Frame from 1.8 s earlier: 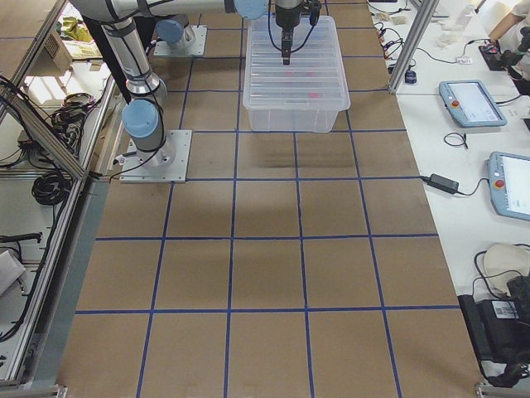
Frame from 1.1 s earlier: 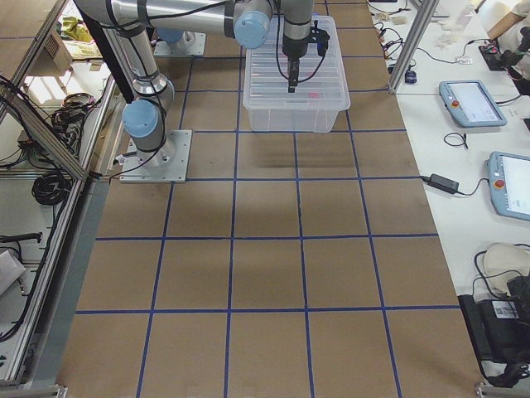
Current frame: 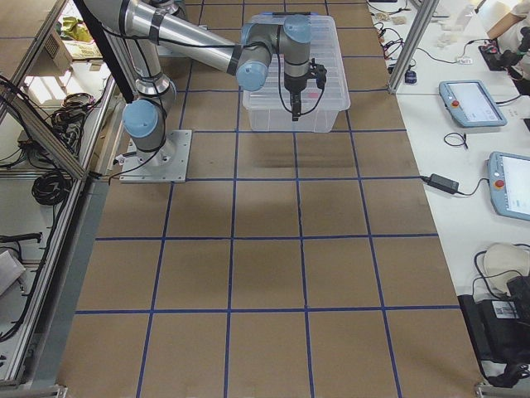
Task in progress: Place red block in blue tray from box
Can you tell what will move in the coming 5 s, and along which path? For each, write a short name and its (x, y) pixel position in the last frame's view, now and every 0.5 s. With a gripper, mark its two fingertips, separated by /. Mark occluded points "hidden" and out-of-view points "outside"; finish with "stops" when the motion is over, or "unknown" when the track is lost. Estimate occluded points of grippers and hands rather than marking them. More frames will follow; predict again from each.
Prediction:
clear plastic box lid: (295, 60) (295, 60) (296, 69) (296, 78) (296, 85) (297, 93) (297, 96) (297, 100) stops
robot's left gripper: outside outside outside outside outside outside (281, 6)/(280, 16) (280, 22)/(280, 31) (282, 30)/(281, 39) (283, 39)/(282, 48) (284, 45)/(284, 53)
robot's right gripper: (295, 104)/(297, 121) (297, 107)/(299, 124) (298, 117)/(301, 135) (300, 127)/(304, 146) (300, 138)/(305, 157) (300, 148)/(305, 168) (300, 151)/(304, 171) (298, 156)/(303, 176) (299, 155)/(303, 176) (302, 143)/(307, 164) (298, 106)/(300, 128)

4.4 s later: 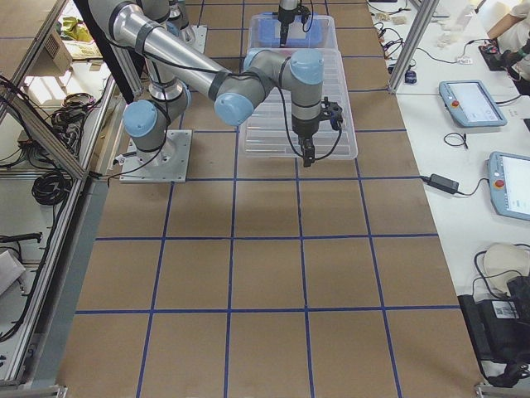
robot's left gripper: (283, 38)/(282, 47) (284, 44)/(284, 53) (284, 48)/(284, 57) (283, 51)/(283, 60) (282, 55)/(282, 61) (283, 56)/(283, 59) (289, 42)/(289, 45) (299, 9)/(299, 12) outside outside (289, 13)/(289, 15)
robot's right gripper: (303, 146)/(307, 167) (298, 112)/(301, 134) (295, 72)/(294, 91) (292, 53)/(289, 70) stops

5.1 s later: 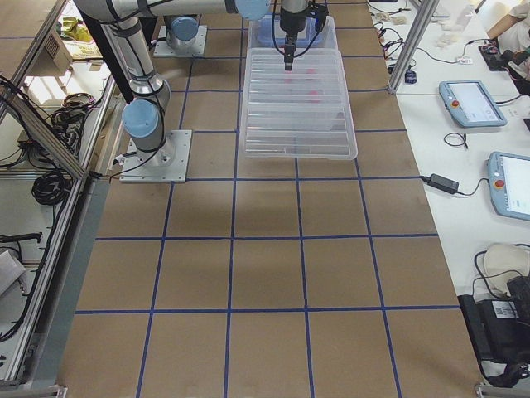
robot's left gripper: (288, 15)/(288, 17) (287, 19)/(287, 22) (291, 7)/(290, 14) outside outside outside outside stops
robot's right gripper: (291, 53)/(288, 69) (291, 53)/(288, 70) (291, 53)/(288, 70) (291, 52)/(288, 69) (291, 52)/(289, 69) (291, 52)/(289, 69) (291, 52)/(289, 69) (291, 52)/(288, 69) (291, 53)/(288, 69) (293, 61)/(293, 78) (293, 98)/(294, 119)

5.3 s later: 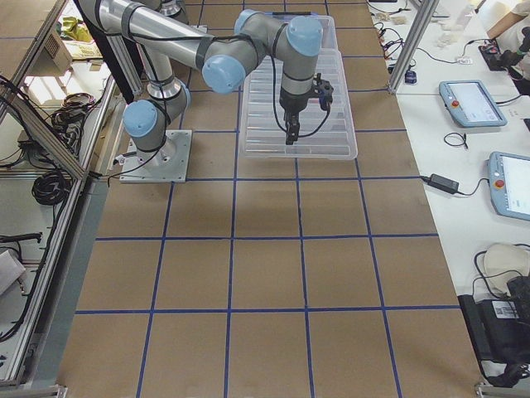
clear plastic box lid: (297, 101) (297, 101) (297, 100) (297, 96) (297, 93) (297, 87) (297, 80) (296, 73) (296, 67) (295, 63) (294, 60)
robot's right gripper: (287, 121)/(289, 144) (280, 160)/(283, 183) (282, 166)/(283, 189) (285, 161)/(285, 184) (288, 152)/(289, 175) (292, 140)/(294, 162) (294, 130)/(295, 151) (295, 122)/(296, 142) (295, 111)/(295, 131) (295, 104)/(295, 123) (298, 103)/(299, 122)

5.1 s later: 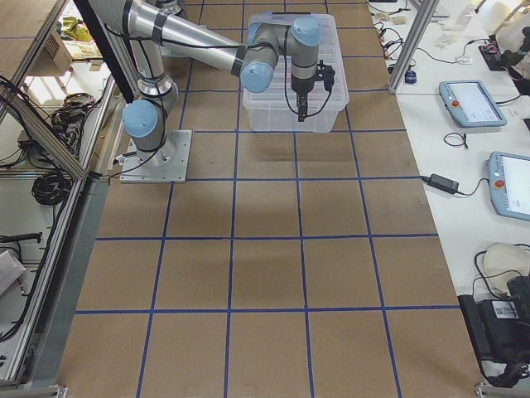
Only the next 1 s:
robot's right gripper: (300, 102)/(301, 121) (296, 80)/(296, 99) (290, 56)/(288, 75)

